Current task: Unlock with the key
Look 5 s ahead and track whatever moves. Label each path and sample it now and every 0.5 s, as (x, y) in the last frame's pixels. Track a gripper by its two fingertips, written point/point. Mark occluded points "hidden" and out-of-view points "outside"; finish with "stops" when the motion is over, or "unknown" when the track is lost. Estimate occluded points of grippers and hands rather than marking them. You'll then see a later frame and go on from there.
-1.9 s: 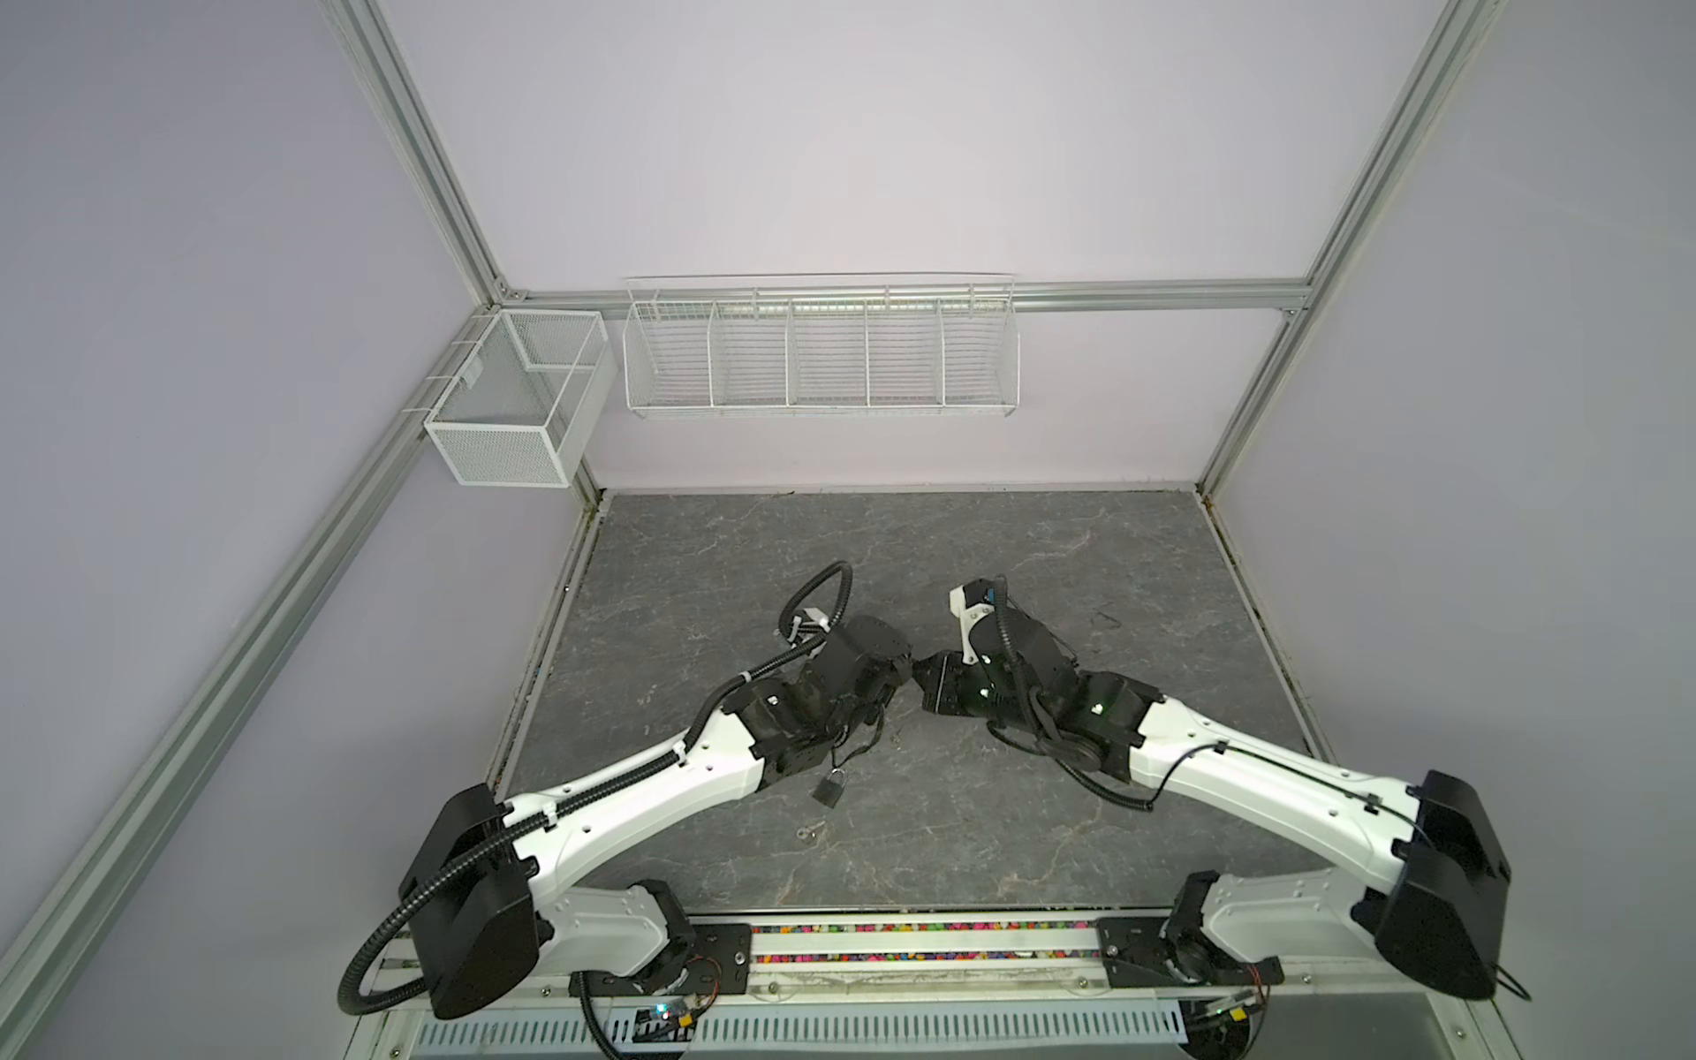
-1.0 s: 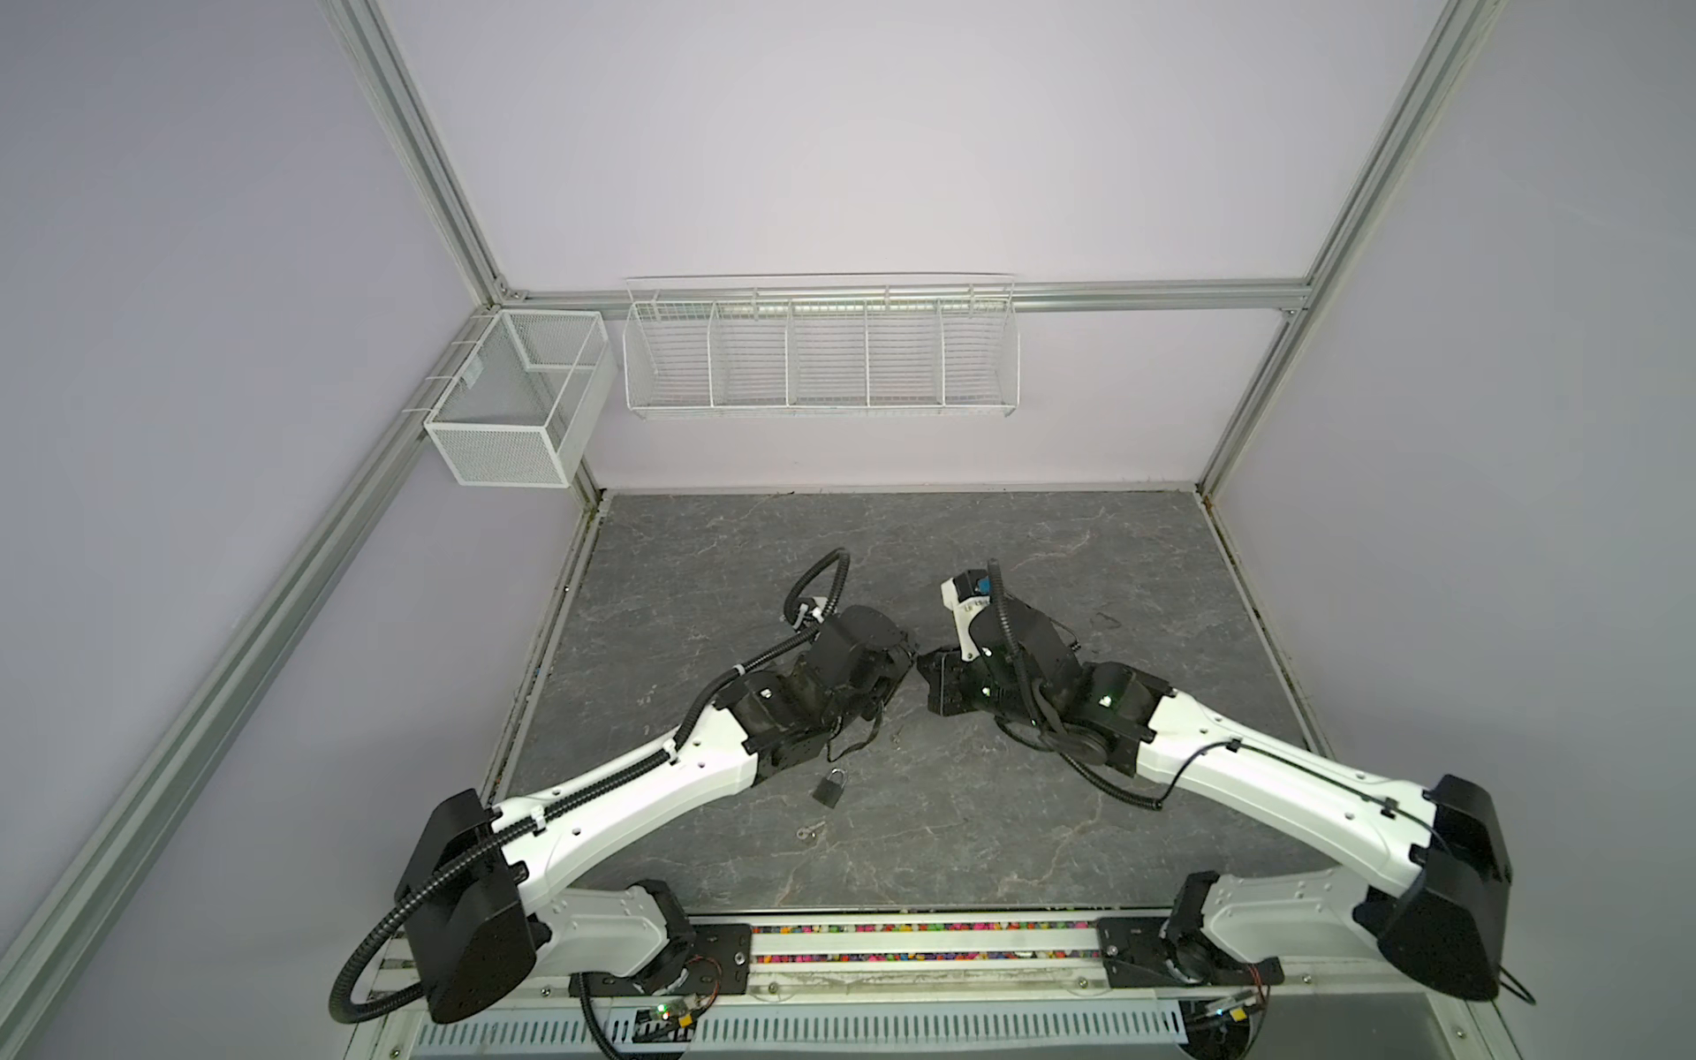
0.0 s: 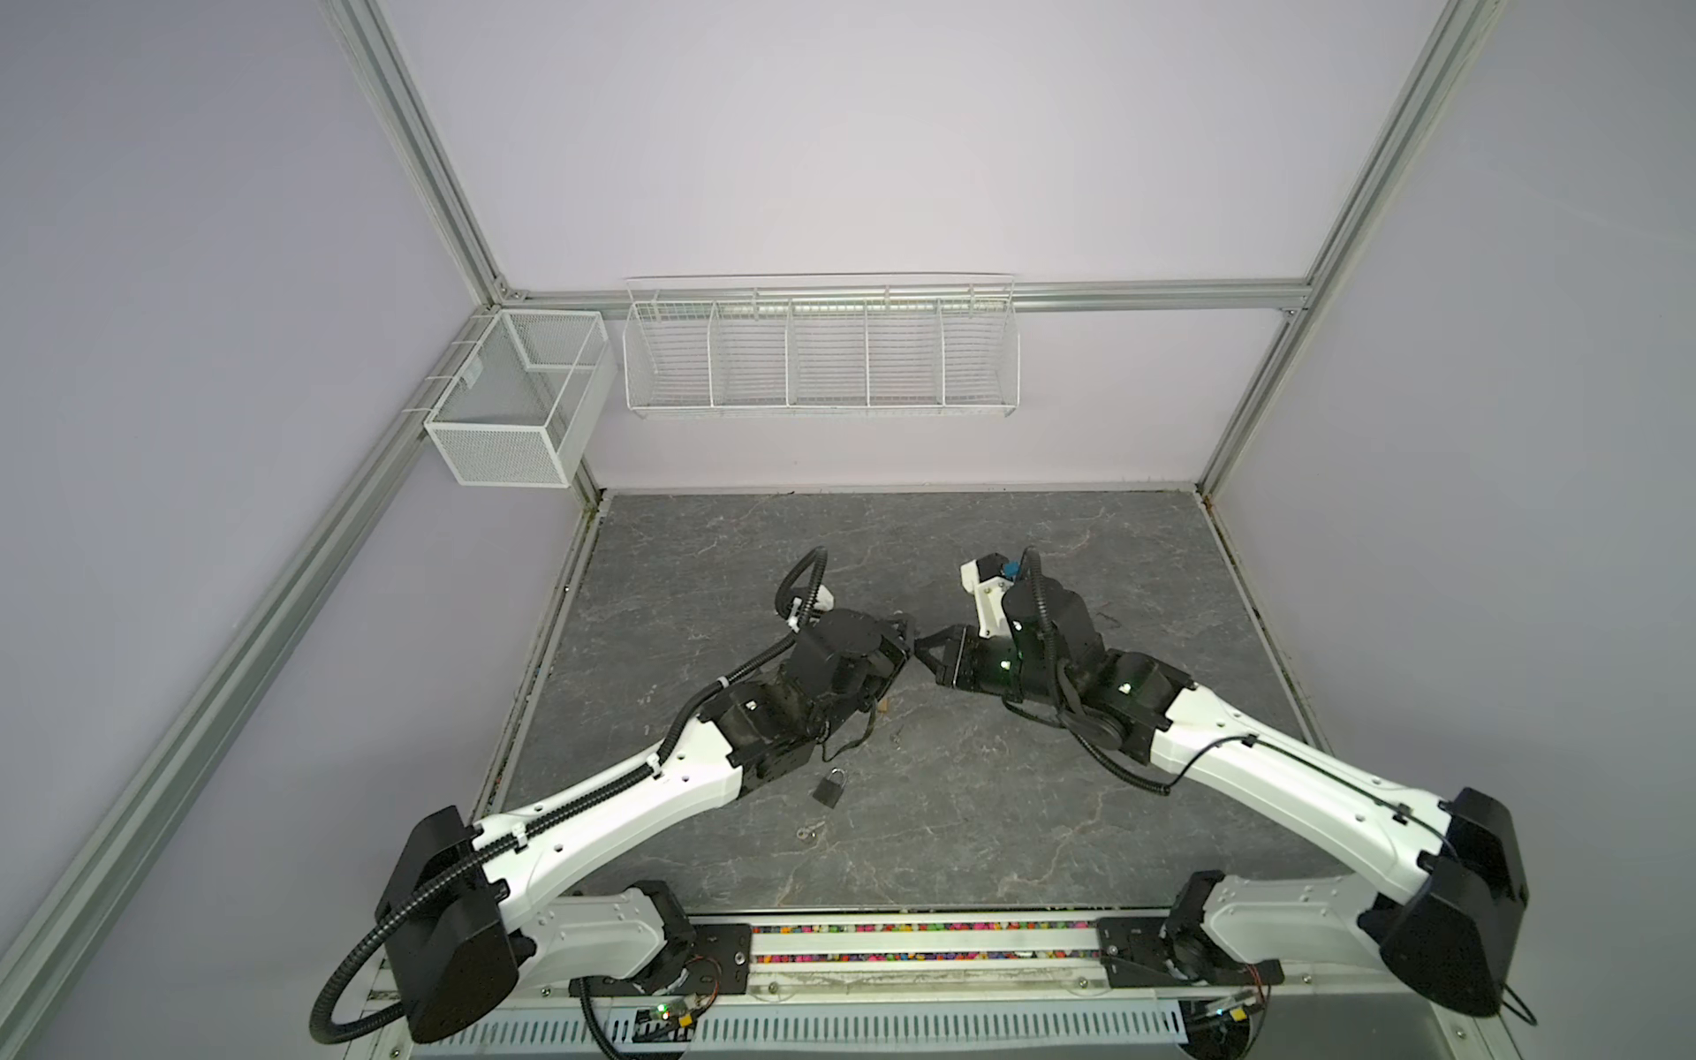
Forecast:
blue padlock: hidden (904, 607) (908, 613) (914, 623) (921, 633) (930, 644) (938, 654) (945, 661) stops
left gripper: (909, 625)/(904, 639) (905, 606)/(909, 620) (906, 606)/(916, 618) (911, 617)/(924, 628) (916, 628)/(932, 639) (923, 641)/(940, 651) (931, 654)/(949, 664) (937, 661)/(955, 672) stops
right gripper: (914, 644)/(917, 652) (920, 627)/(921, 635) (931, 623)/(941, 642) (945, 629)/(973, 665) (956, 633)/(996, 682) (950, 629)/(978, 672) (945, 626)/(961, 662) stops

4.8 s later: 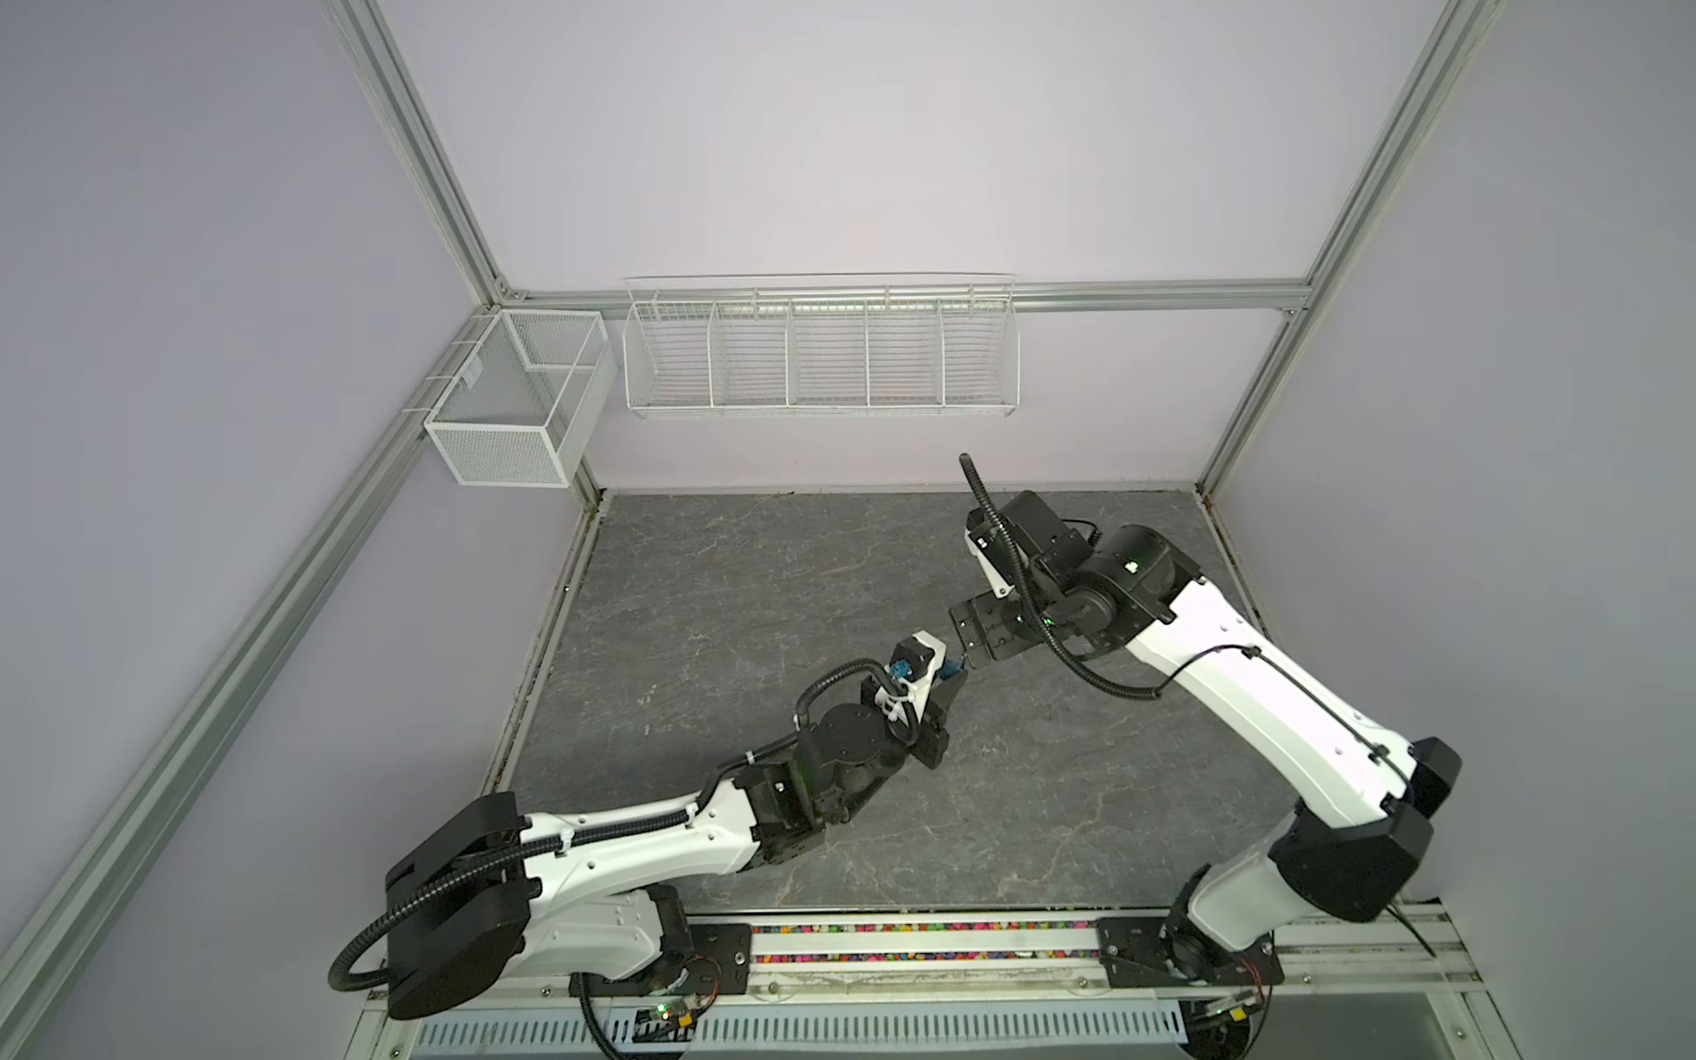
blue padlock: (949, 668) (951, 668) (942, 661) (932, 653) (921, 645) hidden hidden hidden hidden hidden (816, 681)
left gripper: (941, 665)/(959, 676) (941, 667)/(959, 678) (932, 661)/(951, 671) (921, 653)/(941, 662) (910, 645)/(931, 653) (849, 662)/(867, 666) (815, 673)/(832, 675) (808, 679)/(826, 680) (803, 684)/(827, 684) (798, 683)/(830, 680) (800, 671)/(828, 667)
right gripper: (951, 620)/(967, 660) (951, 625)/(970, 662) (963, 634)/(986, 674) (976, 644)/(1005, 687) (989, 653)/(1023, 701) (959, 682)/(989, 724) (937, 696)/(962, 733) (930, 699)/(952, 732) (928, 691)/(946, 726) (930, 687)/(948, 722) (924, 703)/(937, 735)

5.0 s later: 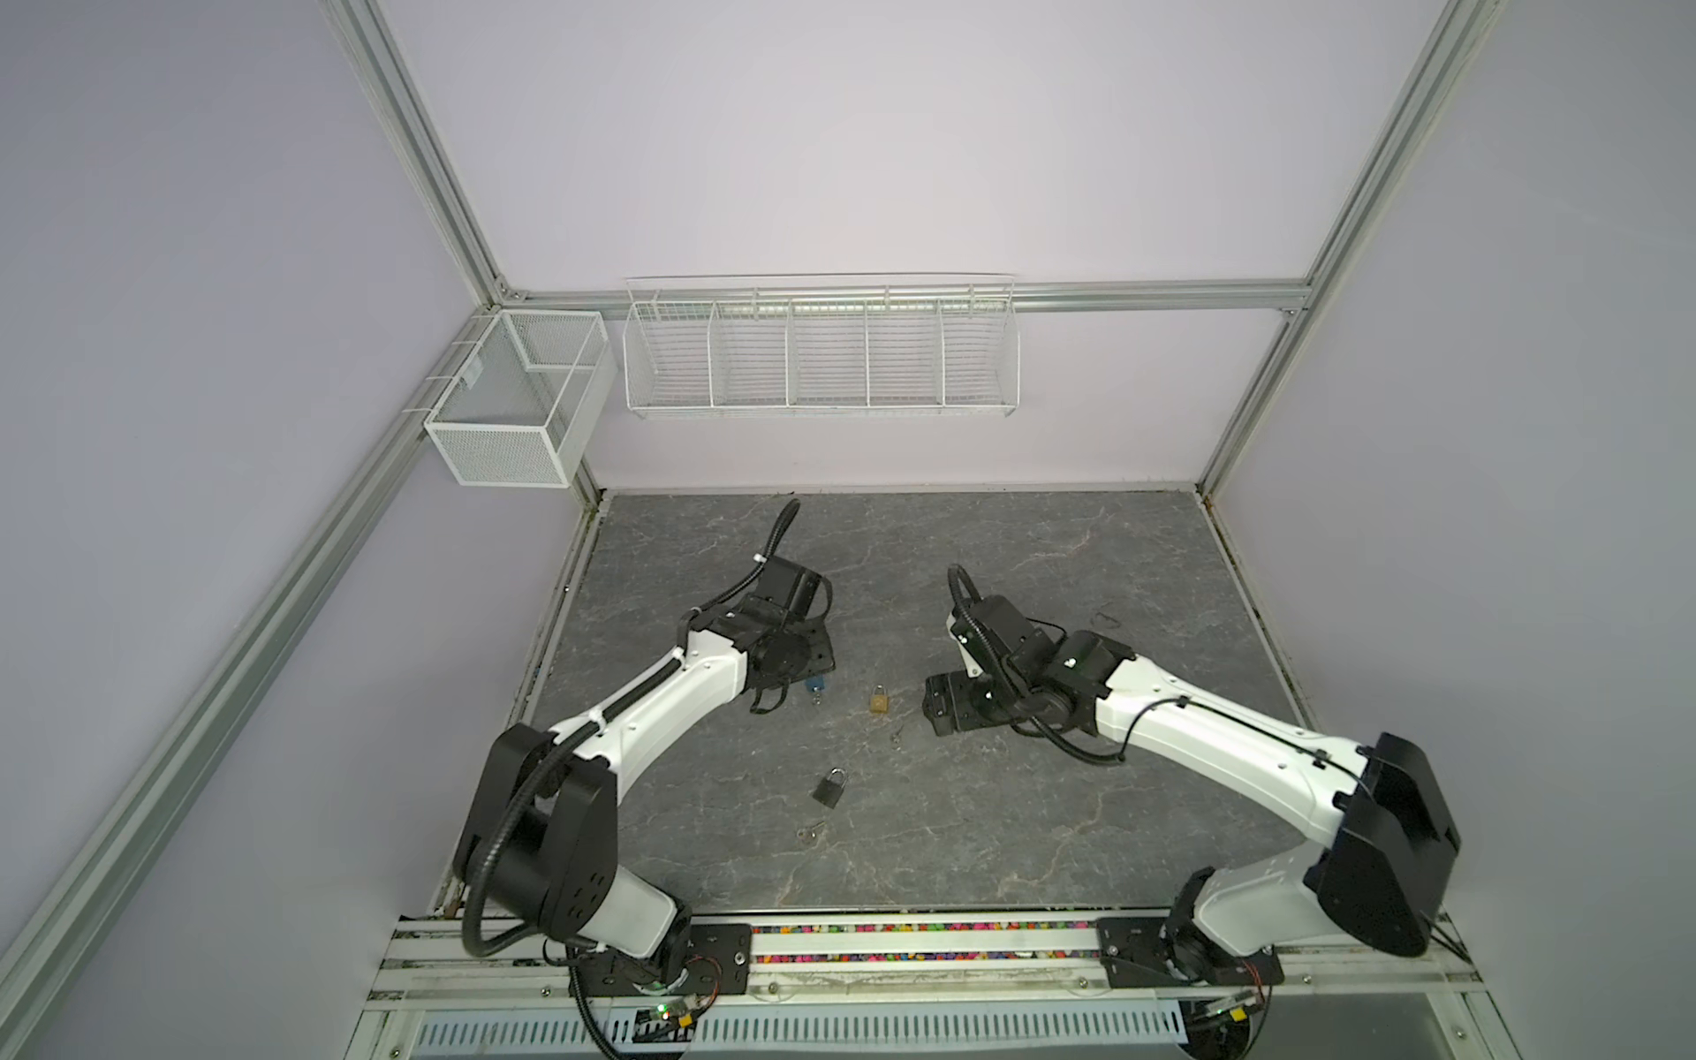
left gripper: (800, 670)/(830, 665) (792, 678)/(808, 691) (784, 683)/(789, 713) stops
right gripper: (925, 702)/(938, 734) (905, 715)/(915, 745) (888, 726)/(896, 754) (890, 725)/(896, 749) (888, 728)/(894, 748) stops

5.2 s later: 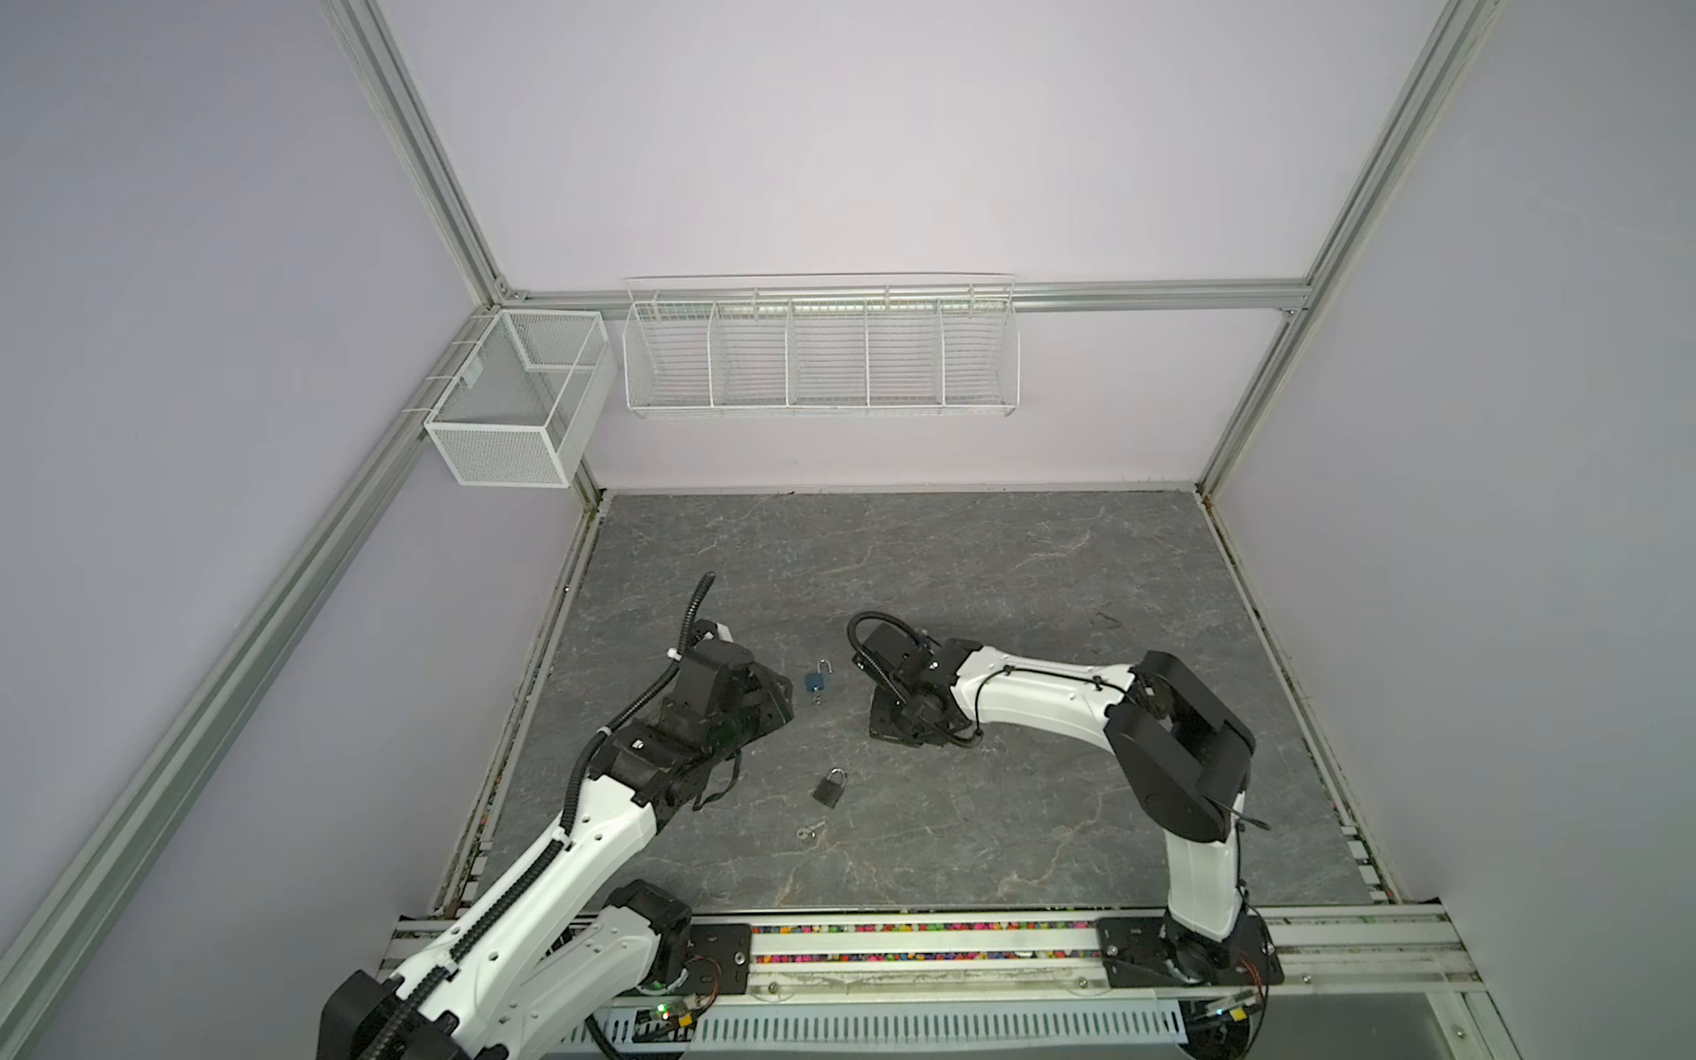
left gripper: (787, 681)/(792, 713) (809, 674)/(804, 705) (833, 669)/(821, 701) (863, 666)/(847, 706) (887, 666)/(873, 714) (895, 662)/(884, 714) (899, 660)/(889, 709) (900, 664)/(892, 699) (899, 670)/(895, 686) (893, 670)/(893, 678) (885, 665)/(885, 673)
right gripper: (885, 729)/(888, 737) (893, 719)/(896, 727) (901, 710)/(903, 718) (906, 705)/(909, 713) (906, 703)/(909, 711) (904, 698)/(907, 706) (898, 695)/(901, 703) (896, 692)/(898, 701) (896, 687)/(898, 700) stops

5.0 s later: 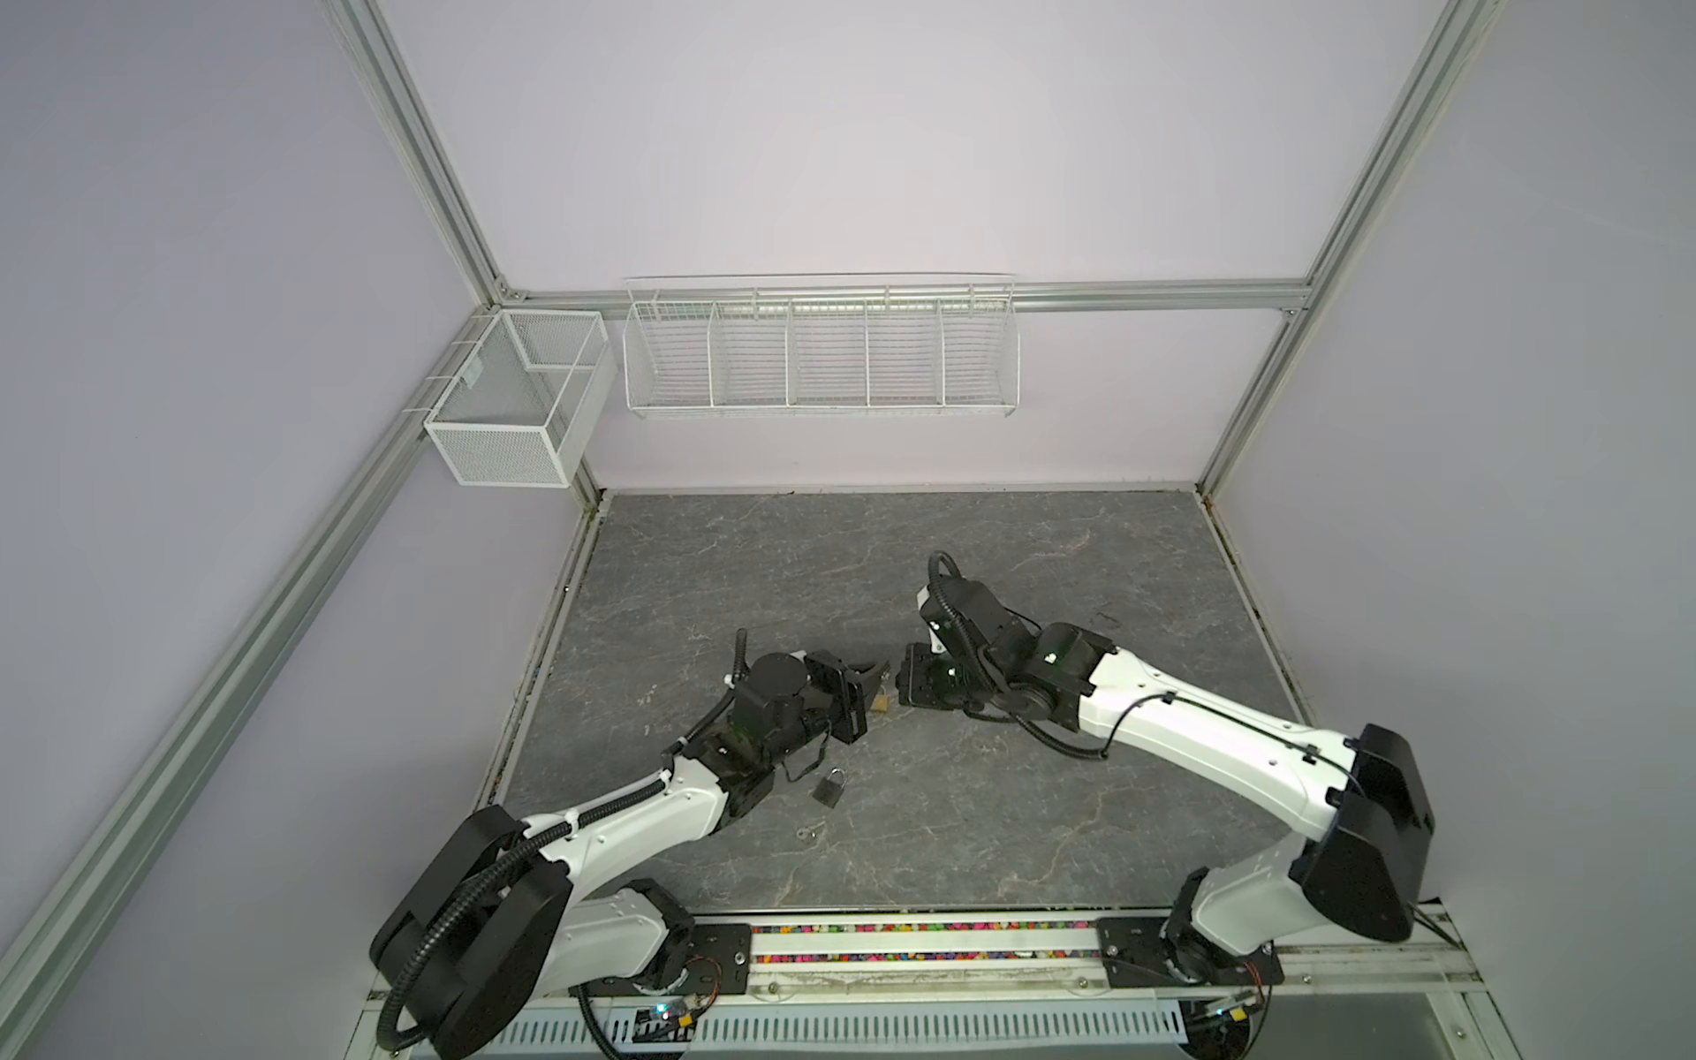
small silver key: (888, 673) (882, 633) (882, 591) (893, 580) (898, 572) (900, 567) (901, 562) (904, 567) (904, 598) (902, 619) (902, 616)
left gripper: (885, 665)/(885, 673) (882, 617)/(882, 628) (880, 562)/(882, 575) (888, 546)/(890, 564) (898, 543)/(896, 562) (901, 537)/(900, 556) (904, 530)/(904, 551) (906, 533)/(906, 554) (900, 560)/(900, 575) (899, 582)/(899, 591) (902, 584)/(902, 593)
right gripper: (898, 676)/(901, 697) (898, 647)/(904, 657) (898, 612)/(901, 620) (893, 591)/(896, 599) (896, 575)/(898, 583) (898, 568)/(900, 576) (901, 562)/(901, 570) (904, 570)/(904, 578) (905, 603)/(905, 611) (905, 627)/(906, 636) (904, 624)/(906, 635)

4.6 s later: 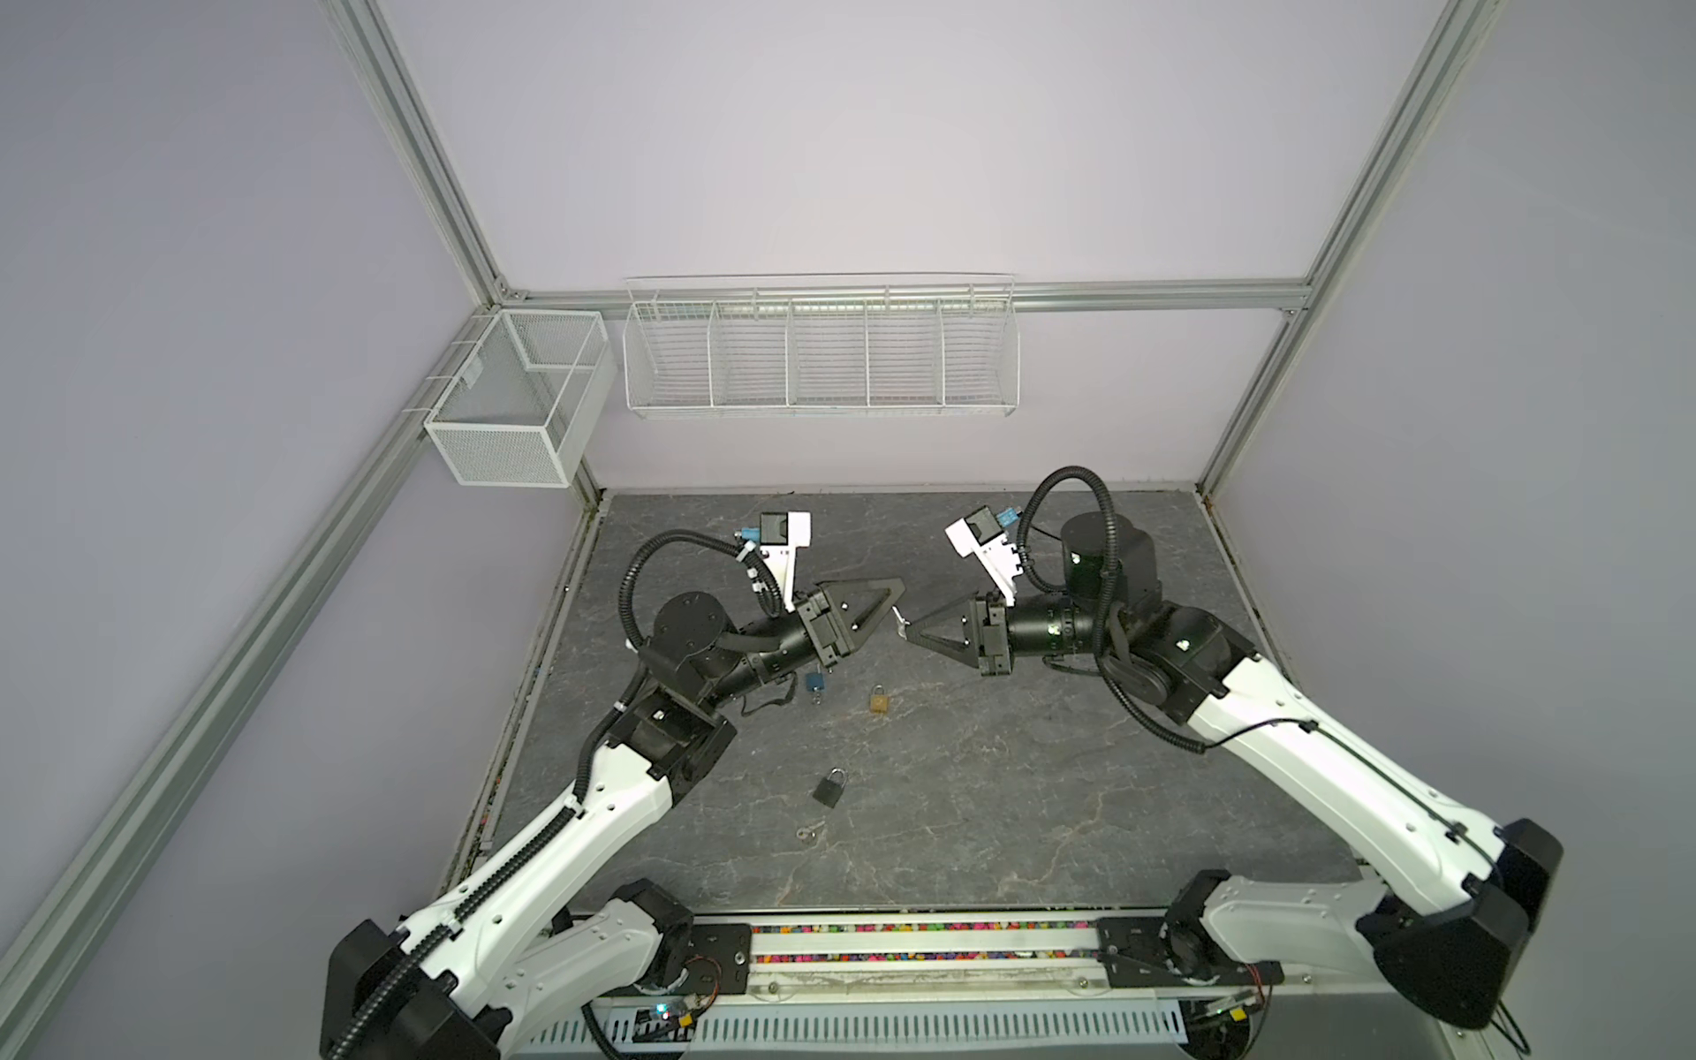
small silver key: (901, 617) (902, 615) (903, 613) (917, 604) (915, 591) (914, 584) (916, 583) (914, 583) (914, 585) (920, 607) (939, 665)
left gripper: (901, 583)/(901, 591) (902, 584)/(902, 593) (903, 585)/(903, 596) (920, 578)/(917, 594) (915, 564)/(912, 583) (914, 560)/(912, 576) (916, 559)/(914, 575) (914, 559)/(914, 575) (912, 561)/(912, 577) (891, 564)/(898, 580) (877, 633)/(890, 641)
right gripper: (904, 625)/(906, 636) (904, 624)/(906, 635) (904, 623)/(906, 634) (909, 612)/(906, 625) (911, 599)/(908, 610) (912, 592)/(909, 603) (912, 589)/(911, 599) (909, 588)/(906, 596) (909, 593)/(906, 601) (919, 617)/(919, 626) (939, 674)/(939, 682)

